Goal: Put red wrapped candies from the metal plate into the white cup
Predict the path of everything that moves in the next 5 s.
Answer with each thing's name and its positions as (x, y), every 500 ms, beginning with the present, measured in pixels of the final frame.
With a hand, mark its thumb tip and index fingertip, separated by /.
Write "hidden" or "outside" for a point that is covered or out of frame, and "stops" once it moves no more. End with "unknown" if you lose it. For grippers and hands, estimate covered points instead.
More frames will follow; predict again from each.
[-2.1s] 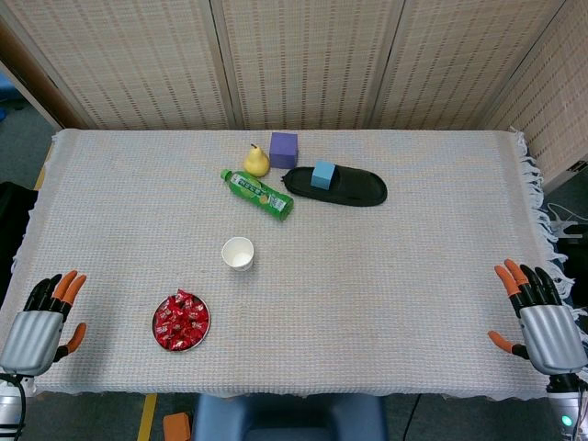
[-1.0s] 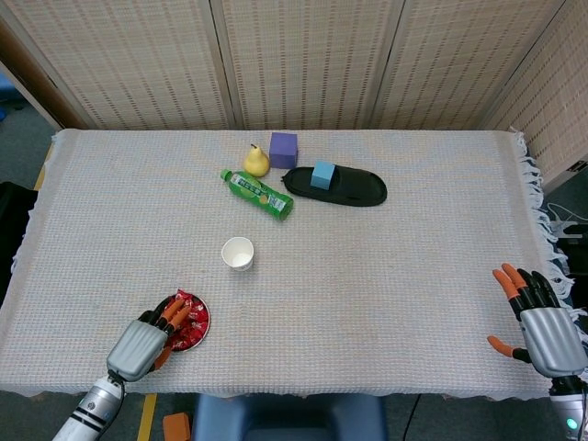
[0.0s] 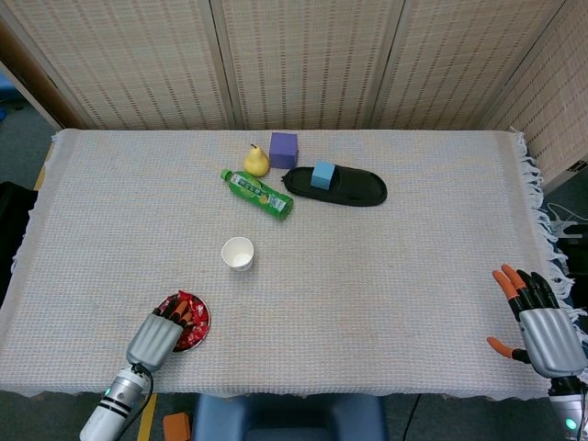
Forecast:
red wrapped candy: (193, 336) (195, 340) (204, 354) stops
left robot hand: (180, 336)/(191, 314) (182, 334)/(190, 320) (180, 334)/(188, 320) (180, 324)/(189, 305) (205, 293)/(213, 271) (239, 258)/(246, 236) (246, 251)/(253, 230) (244, 256)/(257, 234) (213, 295)/(233, 261) (175, 346)/(197, 304) (177, 347)/(194, 313)
right robot hand: (489, 339)/(494, 272) (488, 340)/(492, 273) (488, 340)/(492, 273) (488, 339)/(493, 272) (492, 337)/(498, 269) (496, 333)/(504, 266) (499, 333)/(507, 265) (497, 337)/(505, 269) (492, 342)/(497, 274) (485, 349)/(487, 281) (482, 352)/(481, 284)

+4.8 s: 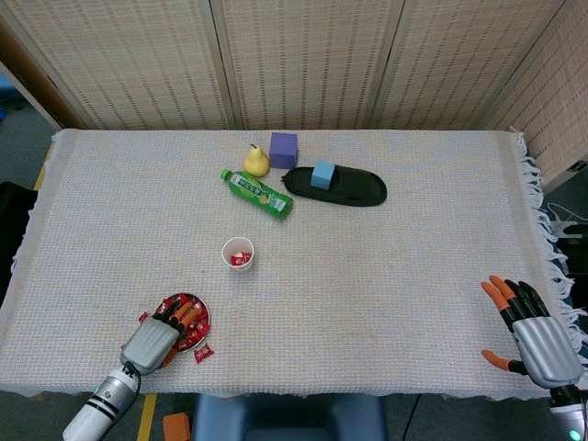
red wrapped candy: (201, 328) (202, 322) (201, 326) (200, 326) (200, 326) (200, 326) (198, 328) (193, 333) (190, 331) (205, 297) (231, 259)
red wrapped candy: (183, 344) (185, 340) (185, 356) stops
left robot hand: (176, 349)/(198, 311) (178, 343)/(188, 318) (179, 340)/(185, 322) (179, 336)/(184, 317) (192, 314)/(201, 292) (195, 312)/(209, 284) (190, 325)/(200, 303) (184, 337)/(190, 320) (184, 334)/(191, 314) (200, 295)/(207, 275) (226, 259)/(235, 236)
right robot hand: (483, 352)/(483, 284) (480, 353)/(478, 285) (481, 353)/(480, 285) (481, 353)/(479, 285) (482, 351)/(482, 283) (485, 348)/(485, 280) (484, 350)/(484, 282) (483, 352)/(482, 283) (482, 352)/(481, 284) (486, 347)/(488, 279) (493, 341)/(498, 273)

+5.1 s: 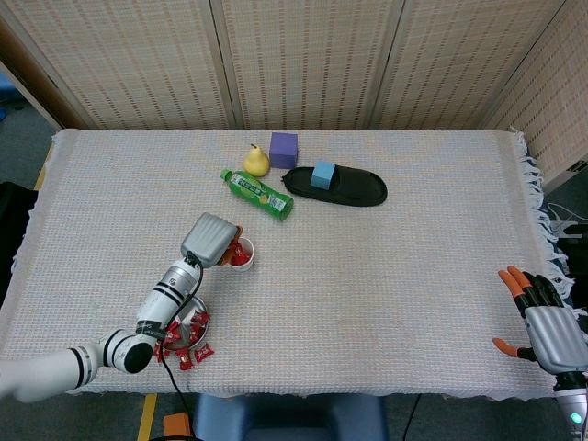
left robot hand: (231, 252)/(241, 229) (243, 251)/(249, 233) (246, 252)/(255, 233) (247, 256)/(257, 237) (201, 293)/(215, 264) (137, 334)/(150, 302) (115, 351)/(124, 324) (124, 354)/(130, 333) (133, 348)/(137, 333) (141, 348)/(144, 334) (135, 348)/(140, 333)
right robot hand: (494, 340)/(500, 272) (496, 341)/(502, 272) (497, 341)/(503, 272) (496, 343)/(502, 275) (492, 349)/(496, 279) (484, 355)/(483, 286) (478, 357)/(476, 289) stops

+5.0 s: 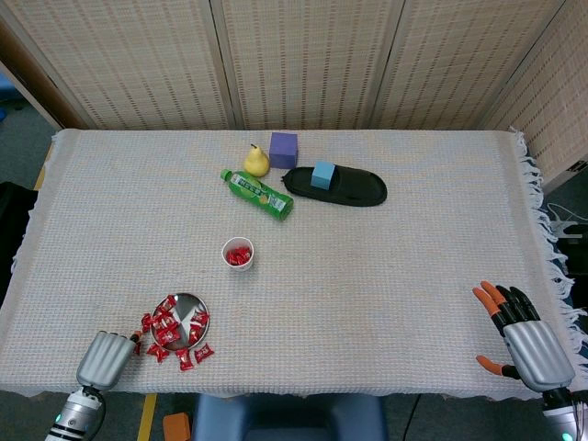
red wrapped candy: (136, 347) (144, 322) (218, 255) (240, 248) stops
red wrapped candy: (158, 352) (158, 352) (158, 352) hidden hidden hidden (158, 352) (158, 352) (157, 353) (153, 357) (165, 337)
left robot hand: (135, 348)/(140, 333) (142, 324)/(147, 301) (215, 257)/(222, 239) (237, 251)/(243, 232) (241, 258)/(249, 241) (197, 330)/(211, 301) (155, 360)/(164, 332) (149, 365)/(156, 342) (153, 364)/(160, 341) (151, 361)/(156, 340) (165, 341)/(169, 319)
right robot hand: (478, 357)/(474, 289) (477, 355)/(474, 287) (486, 345)/(487, 277) (491, 344)/(495, 276) (490, 347)/(494, 278) (487, 352)/(488, 284) (489, 358)/(491, 289) (490, 362)/(492, 292) (494, 363)/(497, 292) (495, 362)/(499, 292) (495, 358)/(499, 288)

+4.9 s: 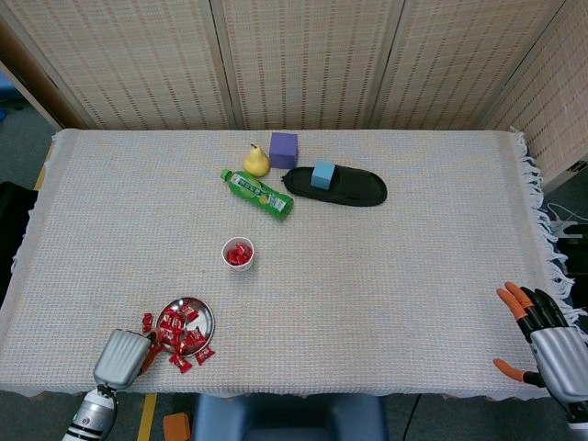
red wrapped candy: (154, 349) (209, 289) (242, 250) (233, 251) stops
red wrapped candy: (147, 322) (147, 322) (147, 322) (147, 322) (147, 322) (147, 322) (148, 322) (149, 324) (149, 327) (148, 335) (153, 330)
left robot hand: (154, 353)/(157, 332) (206, 293)/(215, 270) (241, 253)/(247, 234) (235, 255)/(247, 232) (173, 303)/(182, 275) (141, 328)/(150, 300) (138, 336)/(146, 308) (144, 332)/(150, 309) (146, 334)/(151, 311) (145, 340)/(149, 316) (149, 334)/(152, 310)
right robot hand: (495, 360)/(498, 290) (496, 350)/(503, 280) (500, 343)/(508, 274) (500, 344)/(508, 274) (497, 349)/(503, 279) (494, 352)/(499, 282) stops

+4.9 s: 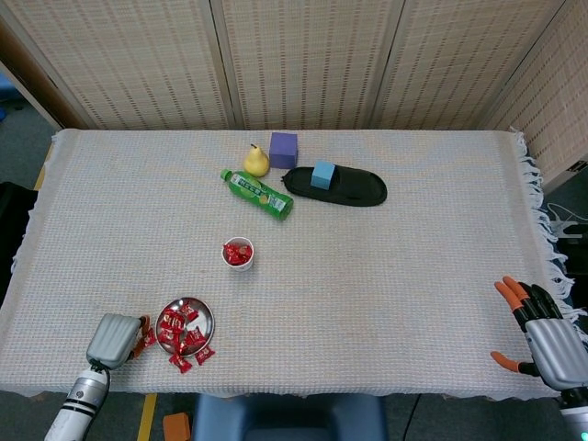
red wrapped candy: (148, 338) (175, 299) (220, 264) (226, 245) (241, 246) stops
left robot hand: (143, 342)/(147, 318) (172, 303)/(173, 278) (217, 266)/(221, 243) (221, 248)/(228, 224) (222, 254)/(232, 226) (185, 326)/(195, 297) (162, 369)/(175, 342) (167, 375)/(178, 352) (172, 378)/(184, 356) (178, 382)/(189, 361) (181, 378)/(190, 359)

